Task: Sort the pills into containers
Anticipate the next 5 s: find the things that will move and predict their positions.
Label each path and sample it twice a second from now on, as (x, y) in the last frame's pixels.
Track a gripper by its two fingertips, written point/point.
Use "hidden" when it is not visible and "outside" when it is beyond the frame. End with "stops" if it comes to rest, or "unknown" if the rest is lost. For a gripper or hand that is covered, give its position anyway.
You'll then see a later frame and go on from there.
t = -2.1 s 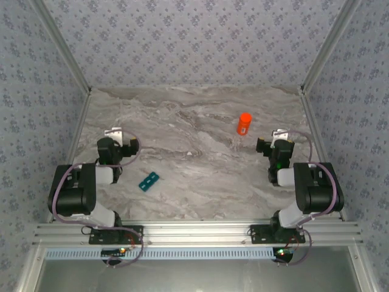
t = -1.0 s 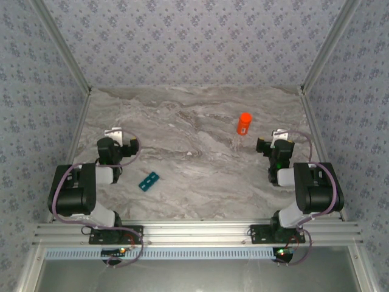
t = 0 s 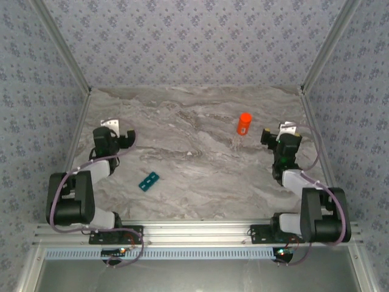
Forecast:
robot's left gripper: (112, 132)/(131, 131) (110, 125)/(130, 119) (114, 140)/(133, 131) (121, 156)/(141, 148) (124, 168)/(145, 160) (123, 179)/(144, 170) (134, 178)/(154, 170) (135, 186)/(154, 176) (138, 185)/(157, 176) (141, 184)/(160, 175) (150, 174)/(169, 166)
robot's right gripper: (269, 130)/(291, 134) (283, 124)/(301, 138) (257, 116)/(276, 124) (228, 126)/(249, 127) (224, 123)/(246, 123) stops

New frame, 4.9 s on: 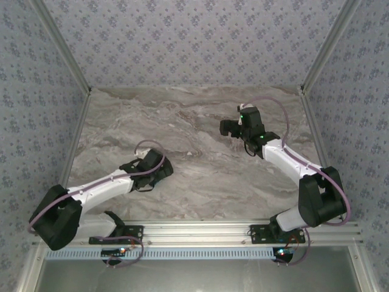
teal pill organizer: hidden (156, 178) hidden hidden (171, 172) (181, 168) stops
robot's left gripper: (148, 176)/(167, 168) (151, 167)/(171, 160) (143, 183)/(162, 173) (150, 180)/(169, 171) (161, 168)/(180, 160) (173, 159)/(192, 152) (140, 148)/(157, 136) (132, 155)/(146, 141) stops
robot's right gripper: (225, 124)/(245, 125) (225, 124)/(245, 125) (225, 125)/(245, 126) (225, 125)/(245, 126) (225, 124)/(245, 125) (227, 124)/(247, 126) (202, 141)/(219, 136) (186, 168)/(197, 156) (184, 177)/(193, 165) (180, 172)/(188, 162) (182, 176)/(189, 166)

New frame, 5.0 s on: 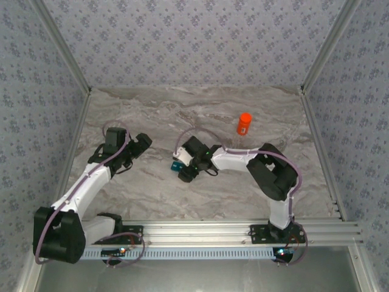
teal pill organizer: (181, 168) (181, 167) (184, 157) (189, 142) stops
robot's left gripper: (134, 155)/(148, 141) (135, 156)/(148, 142) (141, 150)/(152, 135) (168, 136)/(175, 121) (179, 135)/(186, 120) (181, 136)/(188, 121) (181, 136)/(189, 121) (184, 135)/(191, 120) (180, 138)/(187, 122) (181, 140)/(189, 124) (182, 139)/(190, 123)
robot's right gripper: (182, 176)/(189, 166) (184, 173)/(188, 167) (186, 164)/(191, 159) (189, 150)/(195, 148) stops

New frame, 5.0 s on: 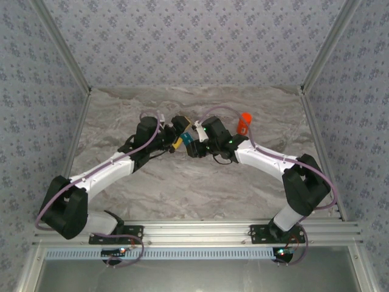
teal pill organizer: (189, 142) (189, 143) (188, 145) (193, 156) stops
robot's left gripper: (182, 139)/(190, 123) (183, 138)/(190, 122) (180, 133)/(187, 117) (157, 148)/(167, 132) (157, 149)/(167, 132) (157, 147)/(169, 131) (157, 141)/(172, 129) (167, 150)/(187, 151) (174, 155)/(193, 163) (175, 157)/(194, 166) (172, 154)/(191, 162)
robot's right gripper: (188, 150)/(195, 147) (187, 150)/(194, 148) (188, 152)/(195, 150) (195, 164)/(201, 161) (191, 169)/(201, 162) (201, 164)/(213, 158) (209, 155)/(222, 151) (203, 154)/(216, 152) (201, 155)/(214, 154) stops

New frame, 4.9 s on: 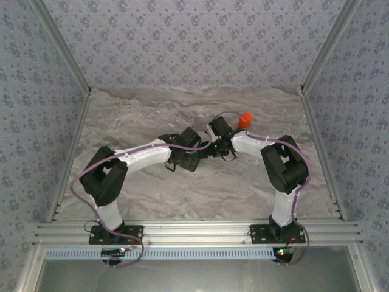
orange pill bottle: (244, 123) (244, 123) (244, 123) (244, 123) (244, 123) (244, 123) (244, 123) (243, 124) (243, 125) (241, 117) (235, 111)
robot's left gripper: (173, 155)/(192, 164) (166, 150)/(186, 157) (163, 147)/(183, 151) (166, 144)/(186, 148) (163, 129)/(184, 130) (155, 126)/(176, 123) (158, 124)/(178, 121) (162, 121)/(182, 117) (164, 121)/(183, 117) (162, 117)/(182, 116) (179, 106)/(197, 114)
robot's right gripper: (201, 154)/(213, 153) (200, 154)/(213, 153) (200, 154)/(213, 153) (199, 151)/(211, 150) (215, 112)/(230, 113) (236, 110)/(252, 113) (237, 113)/(253, 116) (238, 119)/(250, 121) (239, 120)/(248, 122) (236, 112)/(246, 113) (231, 105)/(241, 108)

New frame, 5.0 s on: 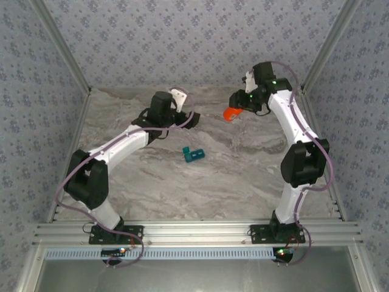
orange pill bottle: (235, 111) (225, 106) (221, 110) (218, 113) (215, 116) stops
robot's left gripper: (178, 106)/(197, 114) (199, 105)/(212, 119) (212, 113)/(219, 129) (208, 114)/(216, 129) (206, 111)/(215, 126) (212, 112)/(219, 126) (212, 113)/(219, 127) (213, 116)/(220, 129) stops
robot's right gripper: (231, 106)/(241, 108) (224, 100)/(232, 103) (219, 102)/(226, 105) (216, 108)/(223, 110) (213, 111)/(221, 114) (212, 113)/(219, 116) (213, 113)/(220, 116) (213, 114)/(219, 117) (214, 112)/(221, 116) stops

